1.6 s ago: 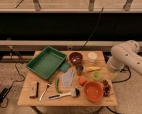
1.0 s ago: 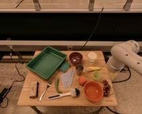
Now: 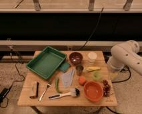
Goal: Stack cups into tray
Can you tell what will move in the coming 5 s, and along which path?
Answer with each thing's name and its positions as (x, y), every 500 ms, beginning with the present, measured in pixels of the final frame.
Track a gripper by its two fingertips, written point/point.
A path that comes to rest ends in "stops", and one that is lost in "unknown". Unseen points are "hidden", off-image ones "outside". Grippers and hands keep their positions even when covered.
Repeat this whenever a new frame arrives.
robot's right gripper: (109, 81)/(106, 68) (108, 76)/(104, 64) (105, 67)/(100, 56) (105, 67)/(98, 57) (103, 67)/(97, 57) (101, 65)/(95, 56) (99, 65)/(92, 56) (96, 65)/(92, 60) (95, 63)/(93, 62) (94, 61)/(93, 59) (94, 62)/(93, 60)

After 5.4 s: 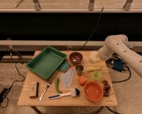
white cup: (94, 57) (98, 62) (101, 67) (102, 70) (100, 70) (100, 70) (99, 71) (98, 72) stops
robot's right gripper: (97, 63)/(95, 61) (103, 67)/(101, 65) (105, 74)/(103, 72) (105, 76)/(103, 74) (103, 76)/(101, 74) (102, 76)/(100, 74) (105, 80)/(97, 72) (106, 82)/(95, 71) (106, 82)/(95, 70) (106, 79)/(95, 66) (106, 78)/(96, 65)

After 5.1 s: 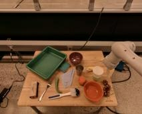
robot's right gripper: (107, 78)/(97, 65) (109, 78)/(101, 64) (105, 79)/(99, 66) (103, 80)/(98, 67) (101, 80)/(96, 69) (100, 80)/(94, 69) (104, 80)/(98, 69) (103, 81)/(98, 69) (101, 81)/(96, 69) (100, 81)/(95, 70) (96, 78)/(94, 73)

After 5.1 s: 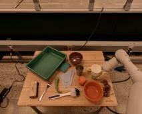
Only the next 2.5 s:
white cup: (96, 70) (96, 70) (94, 69) (93, 66) (91, 62) (90, 59)
translucent green cup: (96, 74) (95, 74) (94, 73) (92, 69) (91, 65) (89, 61)
robot's right gripper: (96, 78)/(94, 74) (95, 77)/(94, 74) (94, 75)/(92, 73) (93, 72)/(92, 70) (92, 67)/(90, 65) (89, 65)/(88, 62)

